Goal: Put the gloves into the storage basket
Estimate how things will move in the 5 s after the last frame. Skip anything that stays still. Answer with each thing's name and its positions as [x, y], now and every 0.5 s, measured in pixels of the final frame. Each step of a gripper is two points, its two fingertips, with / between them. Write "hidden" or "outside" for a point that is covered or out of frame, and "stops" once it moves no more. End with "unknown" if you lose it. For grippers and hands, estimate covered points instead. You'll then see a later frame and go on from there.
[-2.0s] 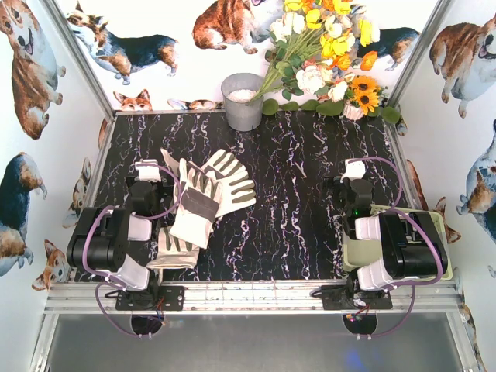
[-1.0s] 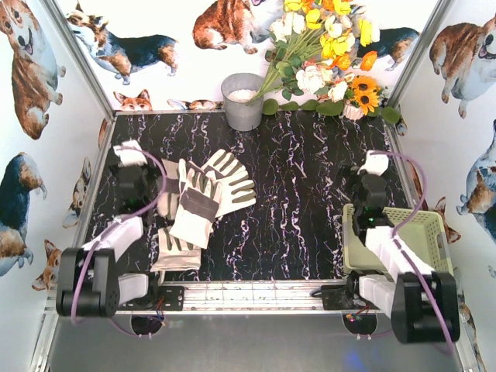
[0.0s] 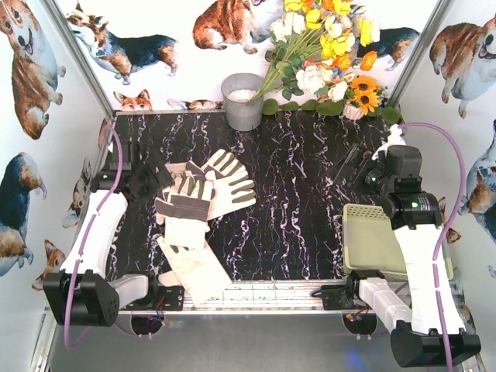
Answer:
cream work glove with grey band: [186, 209] [186, 209] [185, 208] [224, 181] [272, 150] [276, 142] [285, 153] [297, 177] [290, 189] stops
left gripper: [171, 183]/[153, 187] [169, 196]/[157, 200] [171, 200]/[167, 202] [219, 161]/[217, 164] [264, 132]/[262, 135] [275, 126]/[274, 128] [276, 141]/[275, 143] [278, 170]/[277, 172] [277, 182]/[275, 185] [273, 188]/[271, 191] [270, 186]/[267, 193]
right gripper: [334, 182]/[357, 189] [312, 181]/[333, 190] [301, 179]/[323, 190] [288, 164]/[302, 180] [283, 147]/[293, 161] [282, 138]/[287, 145] [286, 151]/[289, 154] [298, 173]/[302, 175] [298, 185]/[308, 185] [298, 191]/[307, 191] [297, 196]/[306, 194]

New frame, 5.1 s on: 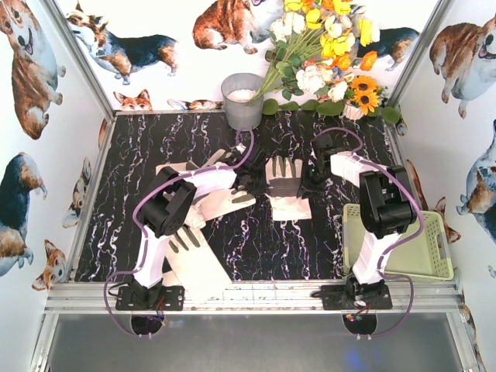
cream work glove with grey band: [184, 200] [184, 200] [184, 200] [184, 199] [191, 200] [209, 205] [209, 205] [209, 205] [212, 203] [239, 189] [297, 173]
left gripper: [270, 186]/[266, 194] [267, 170]/[254, 177] [234, 192]/[224, 189] [220, 196]/[210, 193] [214, 189]/[204, 189] [218, 192]/[199, 194] [194, 199]/[177, 207] [195, 209]/[182, 218] [197, 208]/[185, 218] [202, 194]/[185, 208] [229, 185]/[210, 194]
right gripper: [297, 197]/[305, 195] [296, 175]/[312, 176] [294, 173]/[312, 177] [295, 176]/[313, 182] [291, 182]/[309, 188] [265, 188]/[284, 193] [233, 188]/[250, 191] [229, 192]/[243, 194] [227, 192]/[233, 192] [253, 176]/[256, 178] [308, 157]/[310, 159]

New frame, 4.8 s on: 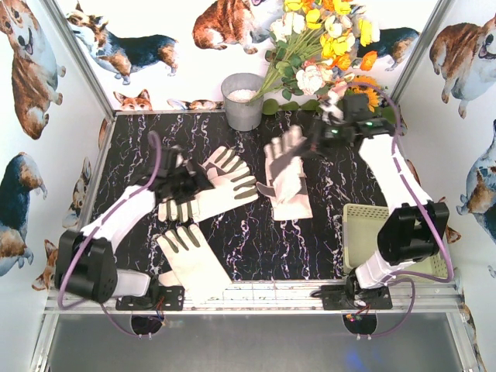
cream work glove with grey band: [287, 188] [284, 188] [283, 188] [281, 188] [270, 190] [270, 192] stops
cream work glove with grey band: [286, 164] [317, 190] [318, 187] [318, 183] [307, 184] [308, 188] [314, 190] stops
cream work glove with olive finger stripes: [223, 191] [223, 191] [222, 191] [221, 191] [209, 191] [205, 191] stops
cream work glove with grey band: [212, 174] [212, 174] [212, 174] [211, 174] [203, 173] [199, 172] stops
cream work glove with grey band: [176, 191] [176, 191] [175, 191] [175, 191] [165, 187] [161, 186] stops
left gripper: [214, 187]/[192, 198] [259, 182]/[243, 187] [257, 187]/[247, 190] [255, 192]/[251, 194] [244, 194]/[242, 196] [244, 195]/[242, 196] [244, 197]/[242, 198] [246, 196]/[244, 197] [250, 191]/[242, 196] stops
right gripper: [298, 150]/[301, 153] [325, 170]/[328, 172] [329, 172]/[331, 173] [332, 174]/[334, 175] [317, 178]/[319, 179] [318, 182]/[321, 183] [328, 184]/[330, 185] [325, 187]/[328, 188] [326, 184]/[328, 184] stops

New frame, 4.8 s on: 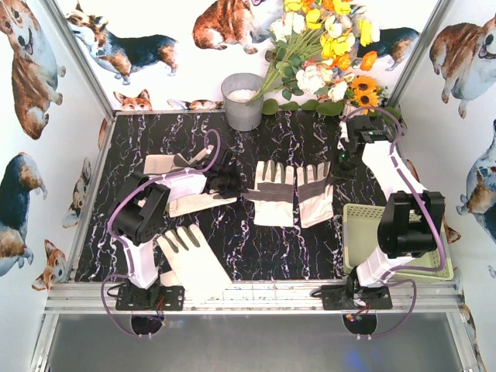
cream work glove with grey band: [315, 194] [313, 192] [311, 191] [307, 192] [298, 194] [288, 195] [282, 195] stops
left gripper: [247, 191]/[239, 196] [248, 191]/[241, 196] [249, 193]/[245, 196] [252, 195]/[250, 197] [253, 195]/[250, 197] [253, 194]/[251, 196] [253, 194]/[251, 196] [253, 192]/[249, 196] [250, 187]/[242, 194] [248, 186]/[238, 194] [252, 192]/[244, 197]
right gripper: [326, 181]/[329, 182] [321, 179]/[324, 180] [316, 177]/[318, 178] [308, 177]/[311, 179] [292, 179]/[295, 181] [275, 188]/[277, 190] [265, 194]/[267, 195] [258, 193]/[266, 194] [274, 183]/[288, 185] [290, 184]/[305, 188] [292, 195]/[304, 199]

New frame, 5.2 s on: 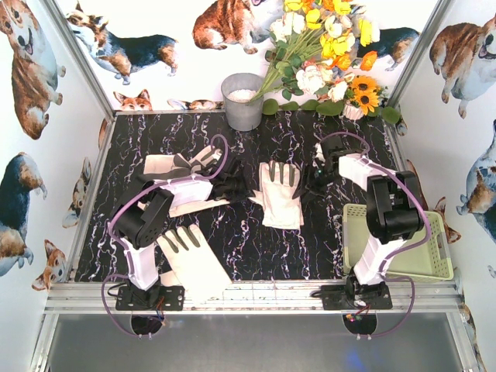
left gripper: [255, 195]/[247, 199] [253, 196]/[250, 198] [253, 196]/[250, 198] [253, 196]/[250, 198] [253, 196]/[250, 198] [250, 183]/[239, 189] [271, 186]/[257, 191] [271, 188]/[259, 193] [269, 192]/[260, 196] [263, 197]/[257, 199] [263, 197]/[257, 199]
right gripper: [292, 198]/[303, 202] [295, 202]/[301, 203] [295, 196]/[298, 197] [295, 194]/[298, 195] [295, 194]/[298, 195] [294, 189]/[305, 192] [299, 179]/[312, 185] [296, 184]/[309, 192] [294, 185]/[307, 194] [292, 186]/[304, 195] [284, 190]/[296, 198]

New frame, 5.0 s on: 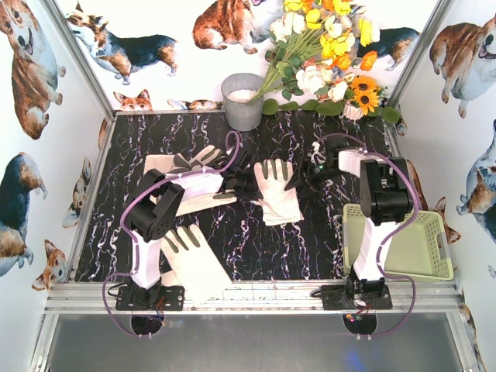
cream work glove with grey band: [277, 193] [276, 193] [276, 188] [278, 175] [278, 155] [275, 138] [273, 142] [272, 145] [267, 137] [262, 130] [269, 127]
cream work glove with grey band: [276, 191] [275, 191] [275, 186] [277, 173] [278, 153] [275, 136] [273, 141] [272, 143] [267, 136] [262, 129] [269, 126]
left gripper: [263, 197]/[257, 199] [263, 196]/[256, 200] [264, 191]/[255, 196] [266, 181]/[260, 185] [270, 166]/[266, 170] [273, 152]/[270, 155] [270, 141]/[267, 143] [266, 144]/[264, 146] [263, 131]/[261, 134] [261, 119]/[259, 122] [267, 117]/[265, 120]
right gripper: [284, 190]/[297, 198] [283, 194]/[290, 197] [283, 190]/[286, 191] [284, 175]/[286, 177] [284, 156]/[286, 158] [281, 138]/[284, 141] [280, 144]/[282, 146] [280, 146]/[282, 149] [277, 136]/[281, 139] [274, 125]/[280, 130] [277, 113]/[281, 117]

